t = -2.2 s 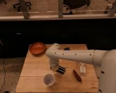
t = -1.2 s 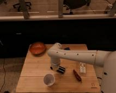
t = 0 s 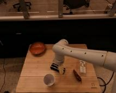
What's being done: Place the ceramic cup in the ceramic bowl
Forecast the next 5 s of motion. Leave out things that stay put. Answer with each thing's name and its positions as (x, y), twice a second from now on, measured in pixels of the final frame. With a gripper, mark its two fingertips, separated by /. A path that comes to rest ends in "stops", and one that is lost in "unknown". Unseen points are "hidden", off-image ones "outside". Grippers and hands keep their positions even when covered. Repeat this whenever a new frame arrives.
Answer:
robot's right gripper: (61, 74)/(53, 64) (59, 75)/(52, 64) (55, 77)/(48, 66) (53, 78)/(47, 66) (50, 79)/(46, 67) (49, 81)/(45, 68) (49, 82)/(45, 69) (51, 81)/(46, 69) (51, 81)/(46, 69) (50, 82)/(46, 70) (50, 81)/(46, 71)

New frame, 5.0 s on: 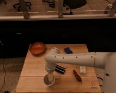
white ceramic cup: (49, 80) (51, 79) (49, 79) (50, 79) (52, 78) (54, 76) (54, 74) (53, 72) (52, 69) (50, 67) (49, 64)
robot's right gripper: (50, 81)/(46, 71) (48, 78)/(47, 75) (48, 76)/(47, 76) (48, 76)/(47, 76) (49, 75)/(49, 74) (51, 73)/(51, 72) (52, 71)/(52, 70) (51, 69)/(51, 68) (50, 63)/(50, 63) (49, 59)/(49, 58) (47, 56)/(47, 55)

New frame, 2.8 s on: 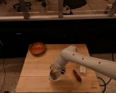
white ceramic cup: (55, 75) (54, 73) (52, 70) (51, 68) (49, 65) (48, 63) (46, 60) (45, 58) (44, 55) (42, 53) (41, 50)
robot's right gripper: (52, 72)/(52, 71) (52, 71)/(52, 70) (51, 65)/(50, 64) (50, 61)/(49, 60) (48, 57)/(47, 57) (46, 54)/(46, 53) (45, 52)/(45, 51) (43, 50)/(43, 49) (41, 49)/(40, 48) (39, 49)/(39, 48) (38, 49)/(38, 48)

